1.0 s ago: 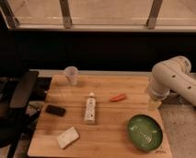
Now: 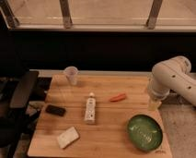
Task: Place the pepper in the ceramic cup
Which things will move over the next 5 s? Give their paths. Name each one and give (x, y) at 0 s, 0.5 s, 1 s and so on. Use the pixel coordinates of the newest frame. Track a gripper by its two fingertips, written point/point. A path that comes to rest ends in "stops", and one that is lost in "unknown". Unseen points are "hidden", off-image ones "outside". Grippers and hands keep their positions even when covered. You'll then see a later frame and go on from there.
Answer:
robot's right gripper: (151, 111)/(146, 93) (151, 111)/(146, 93) (151, 111)/(146, 92) (141, 107)/(137, 90) (135, 102)/(132, 86) (131, 100)/(129, 85) (128, 98)/(126, 84) (125, 97)/(123, 84) (123, 97)/(121, 85) (121, 97)/(119, 84) (118, 97)/(117, 85)

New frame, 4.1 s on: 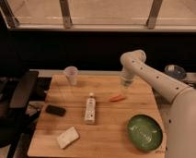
robot's right gripper: (122, 97)/(121, 85) (120, 97)/(119, 85) (119, 97)/(117, 85) (118, 97)/(117, 85) (121, 100)/(117, 88) (120, 102)/(117, 90) (119, 102)/(116, 90) (119, 102)/(115, 90) (117, 101)/(114, 91) (116, 100)/(114, 91) (116, 99)/(114, 92)

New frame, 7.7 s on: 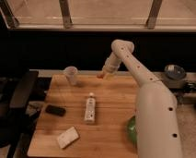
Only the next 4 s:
red pepper: (104, 74) (98, 72) (96, 69) (86, 67) (76, 65) (69, 63) (68, 63) (69, 63) (71, 73)
robot's right gripper: (104, 80)/(102, 77) (98, 77)/(97, 74) (96, 74)/(95, 71) (83, 70)/(81, 67) (70, 68)/(68, 65) (71, 68)/(68, 65) (72, 69)/(67, 63) stops

